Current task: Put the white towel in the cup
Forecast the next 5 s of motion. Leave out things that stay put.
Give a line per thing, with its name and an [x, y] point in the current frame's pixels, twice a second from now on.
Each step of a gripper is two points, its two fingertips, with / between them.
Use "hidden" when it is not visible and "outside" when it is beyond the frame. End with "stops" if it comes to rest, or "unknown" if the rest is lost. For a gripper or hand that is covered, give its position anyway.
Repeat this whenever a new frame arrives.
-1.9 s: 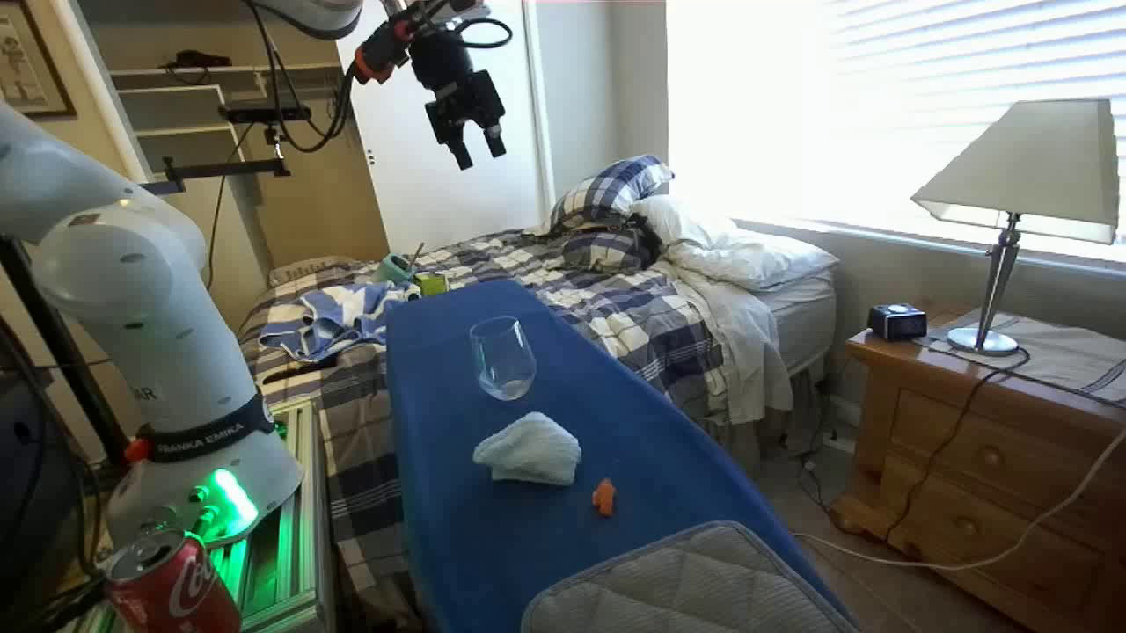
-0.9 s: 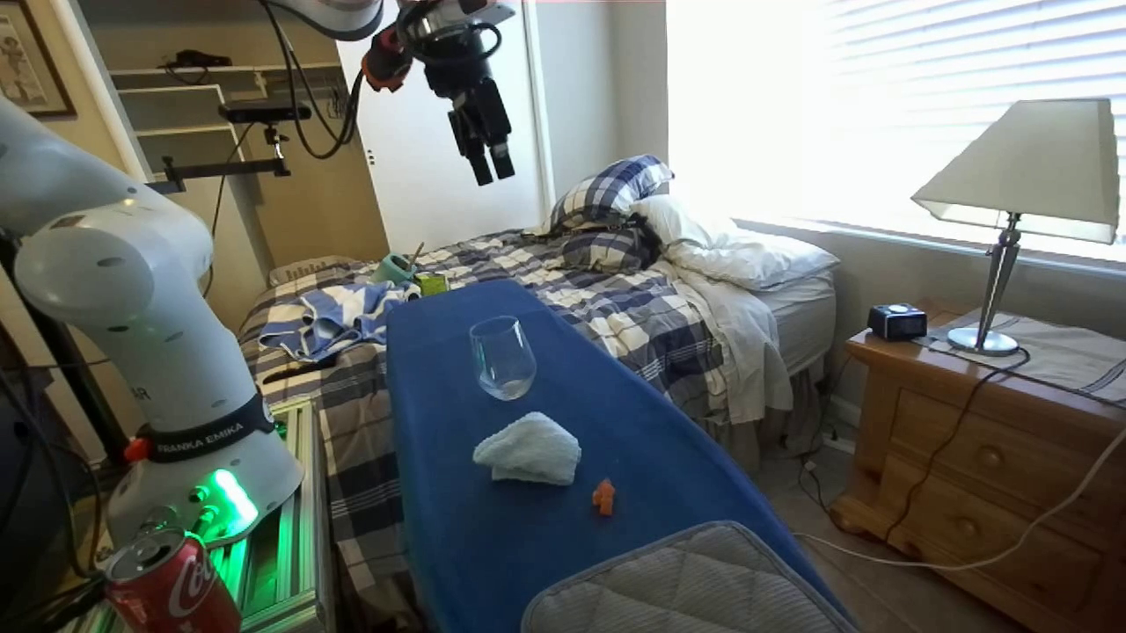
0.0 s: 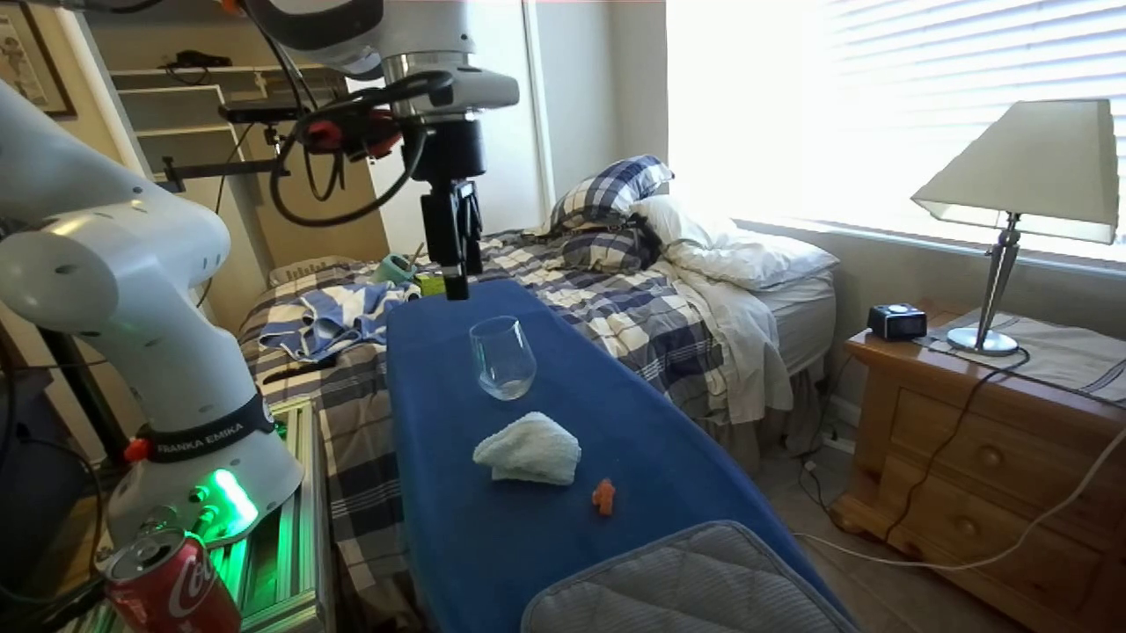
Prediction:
white towel: [530, 450] [530, 450] [530, 450] [530, 450] [537, 448] [542, 444] [544, 431] [536, 387] [522, 333] [508, 280] [494, 271]
gripper: [459, 297]/[474, 276] [475, 348]/[495, 318] [491, 416]/[513, 376] [518, 454]/[537, 411] [541, 463]/[553, 430] [553, 453]/[558, 436] [557, 438]/[558, 433] [543, 377]/[544, 373] [531, 304]/[532, 301] [514, 256]/[514, 254] [499, 264]/[499, 262]

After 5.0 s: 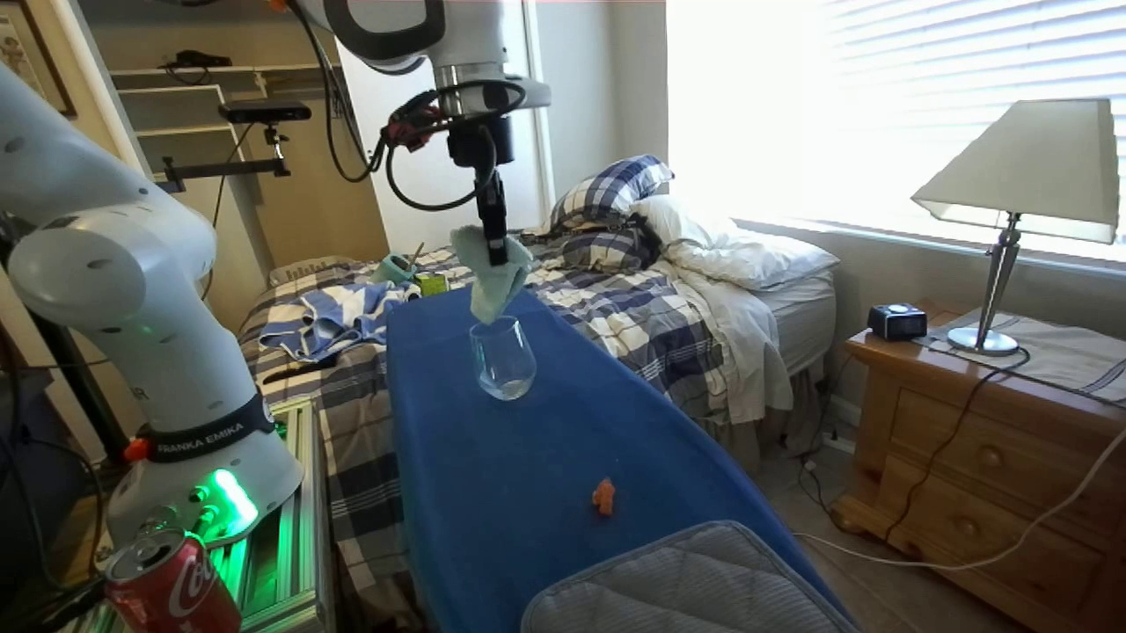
white towel: [494, 271] [488, 288] [493, 301] [494, 311] [491, 316] stops
gripper: [499, 264]/[499, 262] [491, 283]/[491, 281] [503, 297]/[502, 295] [499, 309]/[499, 306] [494, 316]/[494, 313] [500, 324]/[499, 321] [499, 327]/[498, 324] [499, 327]/[498, 324] [500, 327]/[498, 318] [501, 325]/[498, 304] [503, 305]/[498, 285]

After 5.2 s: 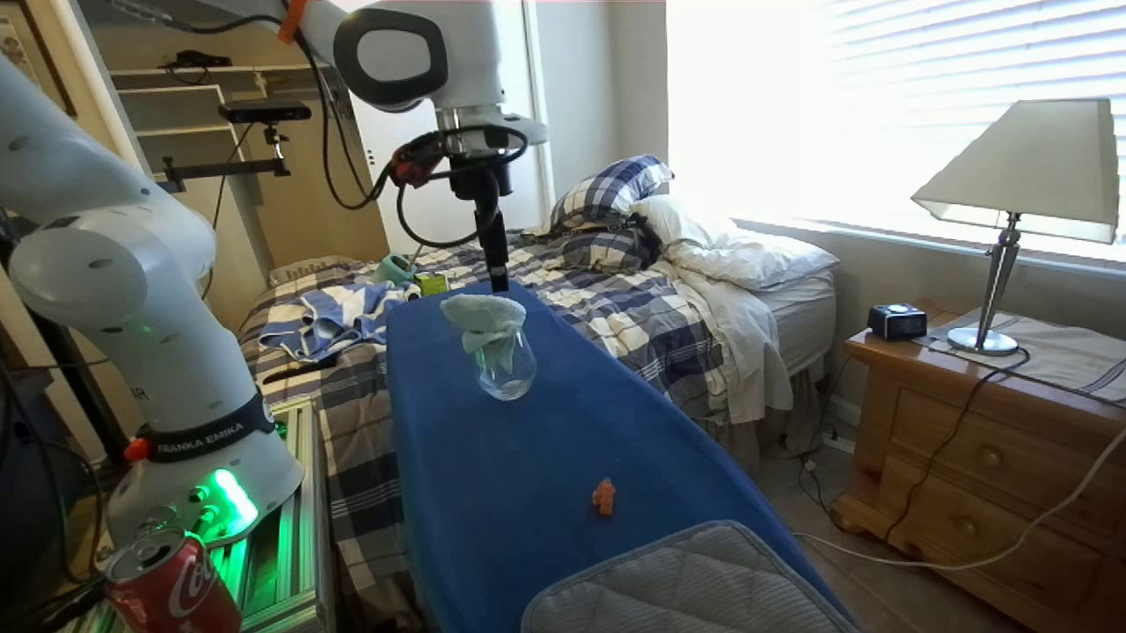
white towel: [487, 324] [487, 324] [487, 324] [487, 325] [487, 332] [491, 340] [493, 348] [493, 352] stops
gripper: [501, 290]/[495, 272] [490, 278]/[487, 270] [487, 282]/[487, 282] [485, 293]/[485, 293] [483, 313]/[483, 313] [487, 327]/[487, 327] [490, 338]/[490, 338] [488, 345]/[488, 345] [491, 343]/[491, 343] [491, 346]/[491, 346] [494, 355]/[494, 355]

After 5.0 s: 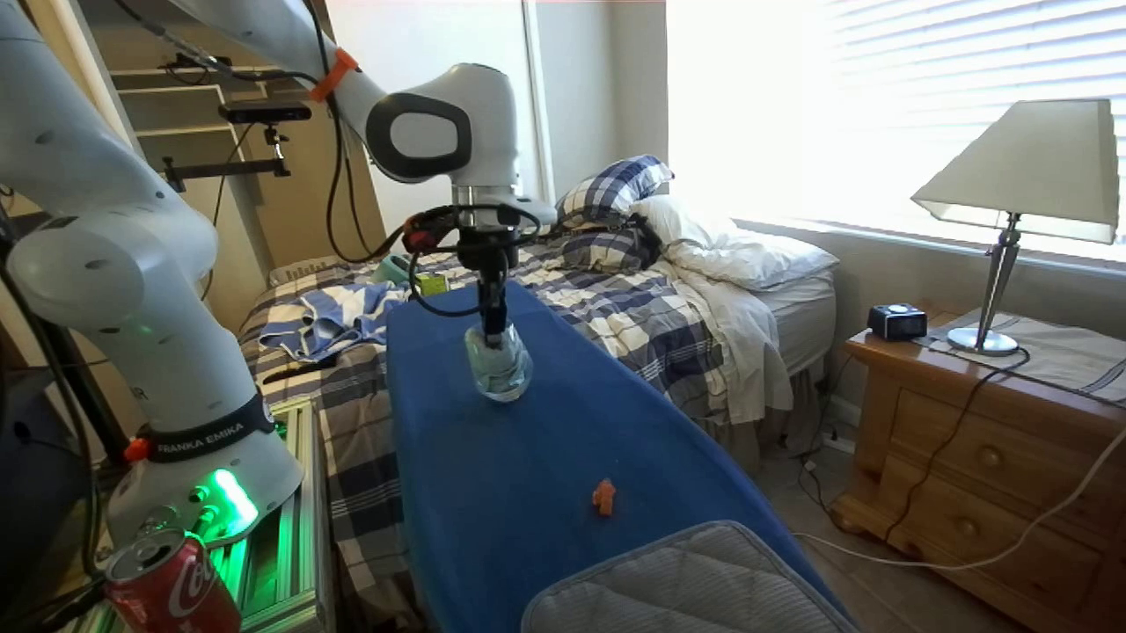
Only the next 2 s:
gripper: [494, 355]/[494, 355] [499, 343]/[499, 343] [503, 317]/[502, 316] [498, 290]/[493, 281] [493, 270]/[485, 259]

